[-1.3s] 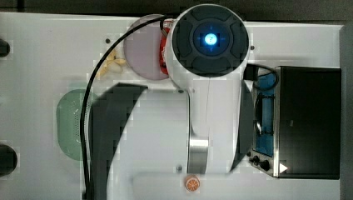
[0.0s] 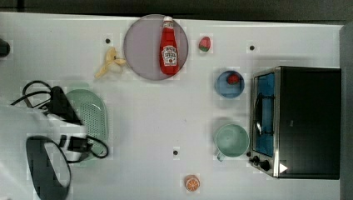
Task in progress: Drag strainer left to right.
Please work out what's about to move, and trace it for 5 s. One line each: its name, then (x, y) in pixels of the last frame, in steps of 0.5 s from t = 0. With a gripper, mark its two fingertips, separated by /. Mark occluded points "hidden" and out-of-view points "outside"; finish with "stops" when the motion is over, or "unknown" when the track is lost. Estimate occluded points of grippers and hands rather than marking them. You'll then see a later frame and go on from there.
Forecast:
green oval strainer: (82, 125) (82, 125) (82, 125) (86, 121) (88, 119) (91, 121) (103, 120) (125, 121) (146, 121) (160, 120) (176, 119)
gripper: (83, 145)/(67, 117) (59, 149)/(52, 121) (66, 139)/(66, 115) (101, 132)/(102, 110) (103, 128)/(105, 106) (106, 137)/(107, 115) (120, 132)/(122, 109) (139, 130)/(140, 108) (163, 131)/(164, 109) (172, 129)/(172, 107) (192, 129)/(192, 107)

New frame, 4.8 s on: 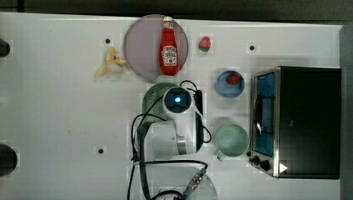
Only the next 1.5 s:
green oval strainer: (168, 119) (187, 118) (192, 119) (192, 119)
gripper: (182, 128)/(182, 107) (201, 131)/(201, 108) (206, 132)/(205, 110) (211, 128)/(199, 101)

